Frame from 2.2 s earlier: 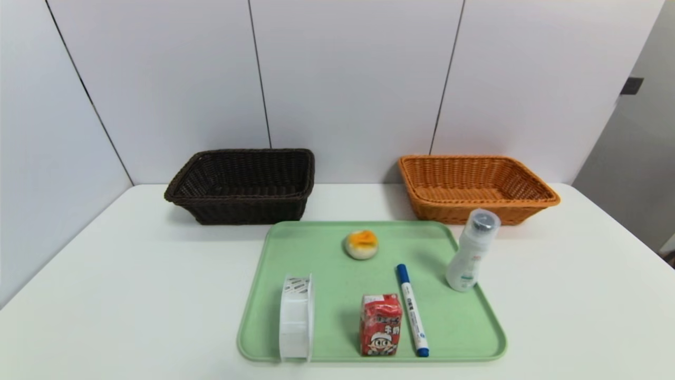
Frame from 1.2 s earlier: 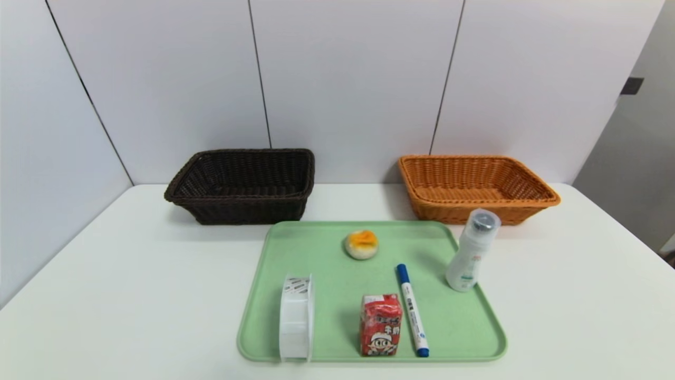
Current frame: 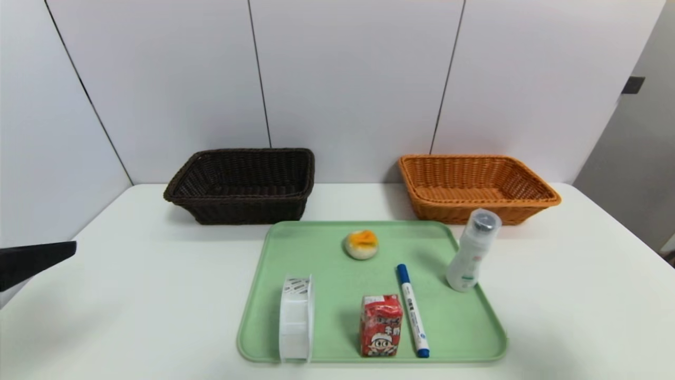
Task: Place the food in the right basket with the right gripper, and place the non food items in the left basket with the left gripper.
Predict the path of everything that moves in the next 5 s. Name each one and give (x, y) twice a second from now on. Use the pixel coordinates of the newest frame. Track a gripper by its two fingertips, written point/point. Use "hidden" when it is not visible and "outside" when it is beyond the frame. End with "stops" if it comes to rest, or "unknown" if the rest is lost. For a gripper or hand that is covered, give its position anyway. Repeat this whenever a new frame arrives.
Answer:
white tape roll: (296, 318) (296, 318) (296, 318) (296, 318) (296, 318) (296, 318) (296, 318) (295, 315) (278, 275) (261, 235) (233, 191)
robot's left gripper: outside/(70, 247) (114, 221)/(174, 232) (189, 234)/(246, 243) (238, 247)/(305, 253) (261, 262)/(329, 266) (258, 283)/(325, 284) (257, 298)/(323, 300) (263, 304)/(320, 307) (283, 307)/(304, 308) (263, 270)/(286, 272) (221, 177)/(242, 178)
robot's right gripper: outside (623, 207)/outside (606, 213)/(655, 203) (602, 221)/(651, 211) (595, 234)/(644, 226) (589, 232)/(638, 225) stops

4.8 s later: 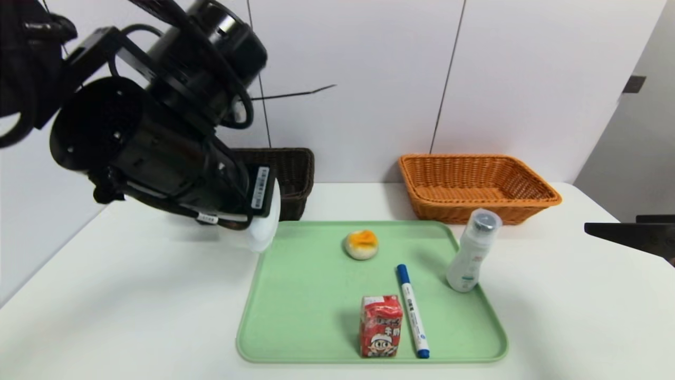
white tape roll: (251, 211) (205, 161) (196, 157) (204, 174) (209, 185) stops
robot's left gripper: (243, 211)/(266, 212) (193, 147)/(212, 148) (190, 148)/(205, 148) (197, 164)/(211, 164) (202, 175)/(217, 175) (189, 164)/(222, 163) (158, 130)/(205, 128) (134, 149)/(197, 138) (123, 209)/(195, 206) (103, 244)/(175, 258) (104, 246)/(176, 260)
robot's right gripper: (588, 230)/(637, 222) (589, 232)/(636, 223) (591, 234)/(639, 225) (594, 236)/(642, 227) (596, 236)/(644, 226) (597, 235)/(645, 226) (608, 219)/(656, 209) (629, 175)/(670, 165) (619, 161)/(642, 144) (550, 206)/(552, 166) (457, 262)/(467, 202)

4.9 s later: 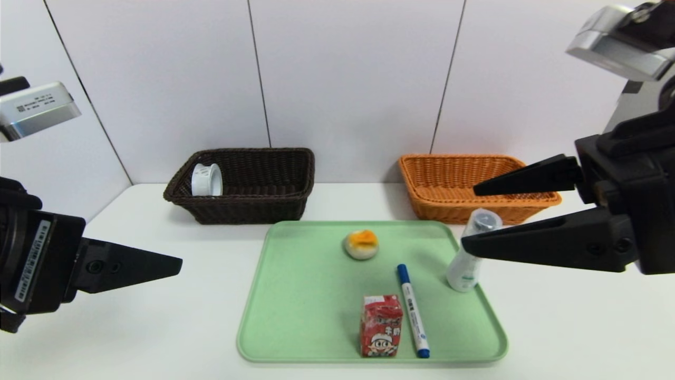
red milk carton: (381, 325) (381, 325) (381, 325) (381, 325) (381, 325) (381, 326) (381, 325) (384, 287) (406, 210) (447, 159) (471, 148)
robot's left gripper: (103, 246)/(175, 261) (110, 245)/(182, 259) (118, 241)/(190, 253) (120, 240)/(193, 252) (120, 240)/(193, 252) (119, 240)/(191, 251) (121, 234)/(193, 245) (115, 233)/(187, 243) (112, 233)/(185, 242) (112, 233)/(184, 243) (117, 231)/(189, 240)
robot's right gripper: (479, 243)/(488, 190) (420, 310)/(426, 238) (402, 341)/(400, 265) (393, 353)/(390, 278) (384, 372)/(379, 295) (384, 364)/(381, 303) (383, 336)/(383, 323) (384, 306)/(384, 293) (408, 211)/(412, 201) (460, 154)/(466, 148) (474, 148)/(480, 143)

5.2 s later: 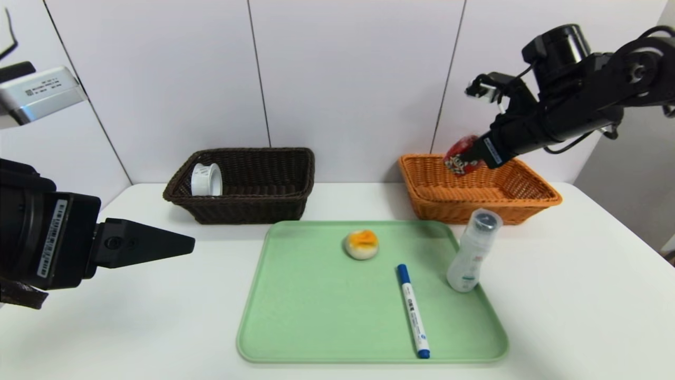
red milk carton: (465, 155) (448, 177) stops
robot's left gripper: (117, 232)/(189, 241) (117, 238)/(189, 248) (118, 239)/(189, 249) (117, 237)/(189, 247) (133, 220)/(203, 226) (189, 199)/(256, 200) (236, 209)/(299, 212) (254, 208)/(317, 212) (252, 209)/(315, 215) (228, 208)/(294, 218) (215, 204)/(283, 214)
robot's right gripper: (466, 159)/(472, 155) (450, 180)/(455, 176) (445, 189)/(463, 177) (462, 177)/(488, 161) (495, 152)/(529, 143) (542, 150)/(581, 146) (581, 157)/(621, 152) (584, 152)/(622, 145) (510, 145)/(543, 134) (392, 177)/(430, 154) (349, 235)/(385, 202)

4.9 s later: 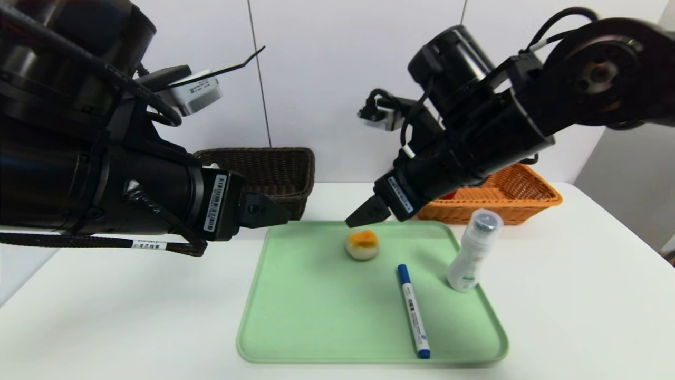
orange-topped round pastry: (362, 245) (362, 245) hidden hidden hidden hidden (355, 249) (353, 236) (378, 172) (418, 165) (460, 167)
robot's left gripper: (217, 205)/(284, 214) (213, 205)/(281, 214) (212, 205)/(280, 214) (211, 206)/(279, 215) (211, 206)/(279, 214) (210, 206)/(278, 214) (209, 207)/(277, 216) (205, 206)/(273, 214) stops
robot's right gripper: (352, 224)/(390, 194) (346, 253)/(380, 217) (339, 261)/(371, 226) (340, 265)/(371, 232) (340, 266)/(372, 233) (347, 260)/(366, 240) (357, 250)/(357, 249) (359, 232)/(359, 231) (382, 164)/(383, 163) (469, 112)/(470, 112) (513, 130)/(514, 130)

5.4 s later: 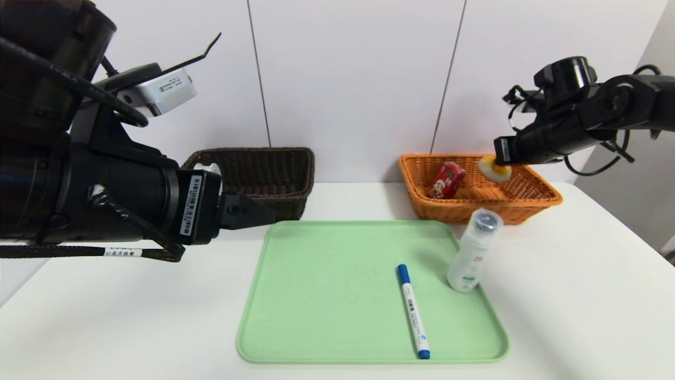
orange-topped round pastry: (494, 169) (489, 189) stops
robot's left gripper: (202, 208)/(270, 214) (201, 208)/(269, 214) (200, 206)/(268, 212) (203, 203)/(271, 208) (249, 202)/(315, 206) (320, 219)/(386, 225) (354, 247)/(419, 256) (370, 263)/(433, 275) (372, 276)/(431, 289) (371, 280)/(428, 293) (370, 282)/(426, 296)
robot's right gripper: (499, 163)/(500, 163) (482, 180)/(498, 179) (480, 159)/(511, 157) (510, 124)/(554, 123) (530, 134)/(583, 136) (523, 140)/(577, 141) (515, 148)/(567, 150) (514, 157)/(565, 158) (510, 159)/(561, 161) (508, 162)/(559, 163) (509, 164)/(559, 166)

